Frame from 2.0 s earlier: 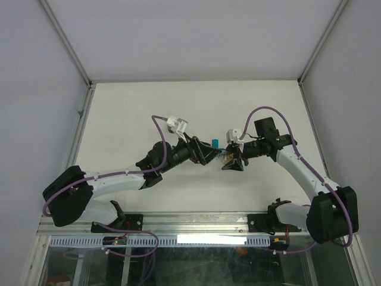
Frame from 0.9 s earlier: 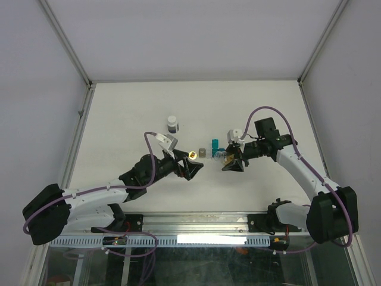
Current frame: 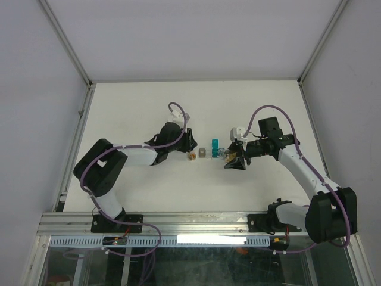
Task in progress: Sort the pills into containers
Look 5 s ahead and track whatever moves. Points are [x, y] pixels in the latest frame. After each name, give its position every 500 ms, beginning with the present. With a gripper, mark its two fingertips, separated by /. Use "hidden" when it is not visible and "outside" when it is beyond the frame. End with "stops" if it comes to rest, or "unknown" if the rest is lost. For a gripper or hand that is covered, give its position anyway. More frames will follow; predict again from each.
clear pill bottle: [227, 155] [227, 155] [229, 154] [244, 138] [260, 104] [279, 90] [272, 92] [248, 120] [238, 145] [231, 145] [230, 149]
orange-lined bottle cap: [192, 156] [192, 158] [192, 163] [192, 164] [192, 164] [192, 164] [192, 164] [192, 164] [192, 164] hidden hidden
robot's left gripper: [192, 143]/[196, 144] [193, 150]/[196, 151] [191, 157]/[194, 158] [184, 149]/[194, 157] [180, 149]/[187, 161] [184, 150]/[189, 163] [187, 147]/[192, 159] [200, 146]/[203, 160] [213, 133]/[224, 144] [186, 150]/[201, 160] [171, 156]/[187, 164]
robot's right gripper: [224, 166]/[223, 155] [224, 166]/[223, 155] [224, 165]/[224, 154] [237, 147]/[239, 136] [249, 110]/[255, 101] [261, 99]/[267, 89] [254, 102]/[258, 92] [229, 143]/[231, 131] [228, 155]/[229, 143] [227, 155]/[228, 143] [229, 160]/[229, 150]

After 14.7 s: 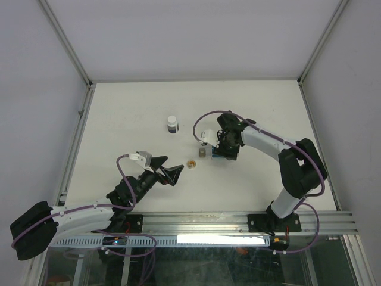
robot's left gripper: [167, 157]/[183, 165] [167, 157]/[183, 165] [167, 157]/[183, 165] [168, 157]/[183, 166] [168, 158]/[184, 166] [168, 158]/[184, 166] [168, 158]/[184, 166] [169, 158]/[184, 167] [169, 158]/[184, 167] [174, 159]/[189, 167] [181, 156]/[196, 160]
robot's right gripper: [229, 158]/[230, 148] [229, 158]/[230, 148] [227, 159]/[229, 149] [228, 158]/[229, 148] [228, 158]/[230, 148] [229, 159]/[230, 149] [229, 158]/[230, 148] [229, 158]/[231, 148] [229, 158]/[231, 148] [227, 150]/[230, 140] [222, 146]/[224, 135]

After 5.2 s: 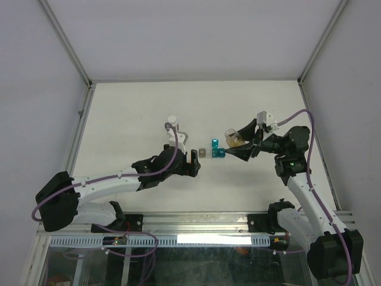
clear pill bottle: [235, 139] [236, 134] [236, 135] [236, 135] [236, 135] [237, 137] [243, 139] [246, 142] [245, 145] [244, 146] [242, 147]
orange-lined bottle cap: hidden hidden hidden hidden hidden hidden [208, 153] [210, 154] [213, 153] [214, 151] [214, 149]
robot's left gripper: [182, 161]/[199, 165] [181, 158]/[198, 163] [183, 161]/[198, 166] [187, 162]/[197, 165] [188, 162]/[195, 164] [193, 159]/[200, 161] [202, 151]/[207, 154] [211, 153]/[213, 156] [213, 152]/[214, 155] [214, 149]/[216, 151] [214, 146]/[216, 149]
robot's right gripper: [225, 148]/[226, 136] [227, 144]/[230, 133] [228, 144]/[231, 134] [228, 144]/[231, 134] [228, 144]/[231, 135] [228, 146]/[231, 136] [235, 148]/[238, 137] [237, 150]/[241, 139] [237, 152]/[240, 141] [234, 156]/[236, 144] [234, 155]/[236, 144]

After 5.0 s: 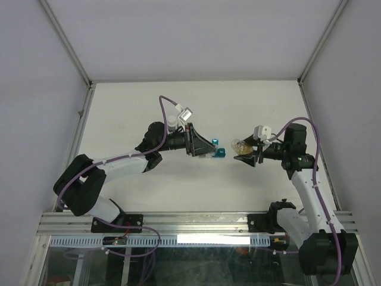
clear pill bottle: [242, 147] [240, 148] [236, 149] [232, 149] stops
orange-lined bottle cap: [214, 149] [215, 148] [218, 145] [220, 143] [222, 142] [224, 143] [224, 144] stops
robot's left gripper: [214, 146]/[216, 149] [215, 146]/[217, 149] [219, 144]/[220, 145] [220, 143]/[222, 144] [221, 142]/[224, 143] [220, 142]/[224, 143] [222, 144]/[226, 146] [225, 146]/[226, 153] [226, 147]/[226, 158] [221, 142]/[224, 161] [206, 135]/[215, 150]
robot's right gripper: [234, 155]/[236, 144] [232, 157]/[234, 145] [229, 157]/[231, 145] [225, 157]/[228, 145] [225, 156]/[228, 145] [225, 156]/[228, 145] [225, 158]/[228, 147] [226, 163]/[228, 152] [225, 160]/[227, 149] stops

